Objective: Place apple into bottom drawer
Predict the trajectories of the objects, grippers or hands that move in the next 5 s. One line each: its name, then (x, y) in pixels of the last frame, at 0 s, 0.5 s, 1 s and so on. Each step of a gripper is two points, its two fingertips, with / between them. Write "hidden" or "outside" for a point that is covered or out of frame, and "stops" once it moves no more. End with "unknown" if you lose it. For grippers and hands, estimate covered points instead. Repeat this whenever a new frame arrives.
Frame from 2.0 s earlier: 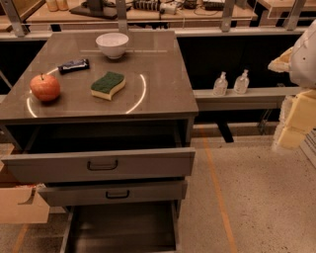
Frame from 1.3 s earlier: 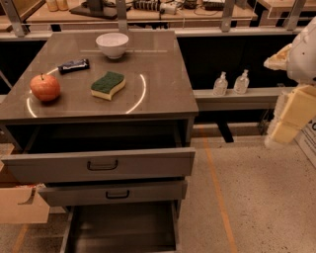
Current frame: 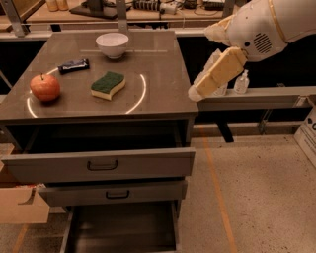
robot gripper: (193, 95)/(205, 32) (170, 97)/(191, 41) (145, 92)/(168, 41) (120, 84)/(139, 36) (94, 76)/(110, 31) (87, 74)/(104, 29) (66, 80)/(85, 35) (47, 84)/(65, 41) (36, 92)/(54, 50) (31, 97)/(47, 60) (28, 96)/(39, 68)

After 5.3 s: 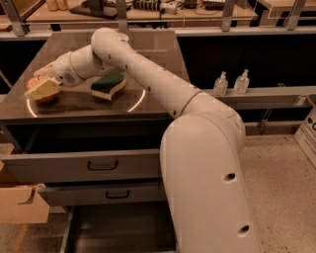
red apple: (42, 89) (49, 76) (55, 70) (60, 99) (63, 135) (62, 143) (62, 183) (70, 202) (79, 221) (86, 233) (92, 231)
robot gripper: (26, 95)/(34, 74) (31, 79)/(42, 59) (34, 71)/(50, 50) (38, 103)/(56, 79) (42, 143)/(56, 116) (41, 150)/(56, 123) (40, 195)/(56, 164) (51, 215)/(66, 184) (62, 236)/(75, 204) (71, 249)/(83, 217) (79, 247)/(87, 215)

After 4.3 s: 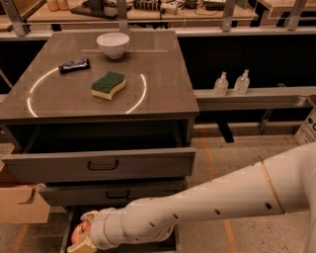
red apple: (84, 234) (90, 232) (96, 230) (103, 229) (112, 230) (121, 230) (127, 228) (130, 224) (131, 224) (131, 229) (131, 232)
robot gripper: (69, 250)/(81, 217) (76, 247)/(86, 216) (84, 245)/(90, 214) (93, 244)/(96, 214) (102, 244)/(106, 215) (111, 244)/(115, 217) (118, 240)/(120, 215) (122, 236)/(124, 212) (124, 235)/(125, 212) (124, 240)/(125, 218) (124, 243)/(126, 220)

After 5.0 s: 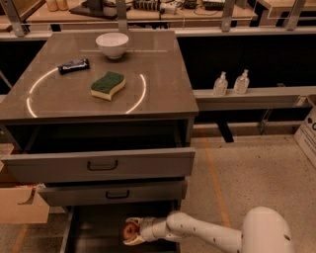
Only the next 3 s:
robot gripper: (124, 243)/(126, 220) (125, 242)/(127, 220) (125, 243)/(129, 217) (125, 245)/(131, 213) (125, 248)/(133, 209) (134, 238)/(139, 212) (142, 228)/(144, 215)

